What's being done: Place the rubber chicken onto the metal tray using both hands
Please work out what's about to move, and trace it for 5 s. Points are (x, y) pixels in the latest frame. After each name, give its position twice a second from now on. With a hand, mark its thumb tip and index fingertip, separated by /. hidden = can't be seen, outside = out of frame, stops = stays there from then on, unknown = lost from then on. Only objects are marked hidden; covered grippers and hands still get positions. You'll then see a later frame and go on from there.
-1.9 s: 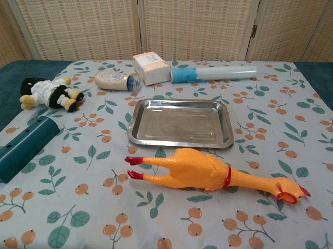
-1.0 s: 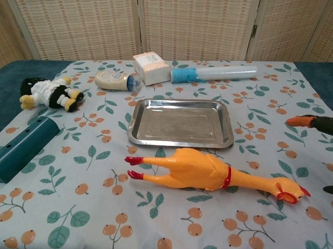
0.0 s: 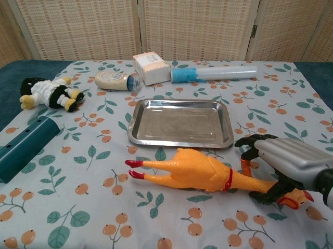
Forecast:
yellow rubber chicken: (214, 176) (206, 158) (199, 131) (189, 113) (172, 106) (140, 107) (133, 99) (132, 94) (136, 90) (129, 90) (125, 90)
left robot hand: outside outside (21, 141)/(53, 92) (57, 138)/(84, 95) (89, 115)/(100, 80) (95, 111)/(106, 76) (92, 104)/(110, 78) (86, 105)/(104, 79) (96, 108)/(103, 82) (104, 108)/(100, 82) (105, 106)/(97, 84)
right robot hand: (250, 194)/(247, 176) (244, 159)/(244, 145) (239, 131)/(240, 118) (227, 113)/(230, 100) (209, 108)/(212, 95) (177, 108)/(180, 95) (165, 103)/(168, 90) (162, 96)/(166, 83) (165, 90)/(169, 78) (158, 91)/(163, 78) (157, 92)/(161, 79)

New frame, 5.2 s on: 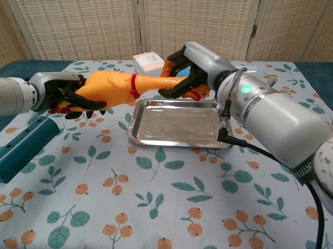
yellow rubber chicken: (127, 89) (131, 88) (135, 90) (133, 86) (135, 85) (150, 89) (176, 82) (183, 97) (176, 116) (193, 107) (193, 108)
left robot hand: (106, 105)/(97, 86) (108, 103)/(99, 85) (116, 104)/(106, 80) (114, 92)/(104, 72) (115, 95)/(106, 72) (113, 109)/(111, 78) (82, 83)/(94, 51) (49, 74)/(60, 40) (56, 84)/(70, 51) (54, 85)/(69, 53) outside
right robot hand: (159, 91)/(163, 78) (164, 90)/(169, 77) (166, 96)/(172, 82) (163, 94)/(171, 81) (166, 93)/(174, 80) (182, 93)/(189, 80) (205, 92)/(214, 79) (211, 104)/(219, 93) (204, 122)/(203, 110) (213, 122)/(204, 78) (273, 113)/(260, 50)

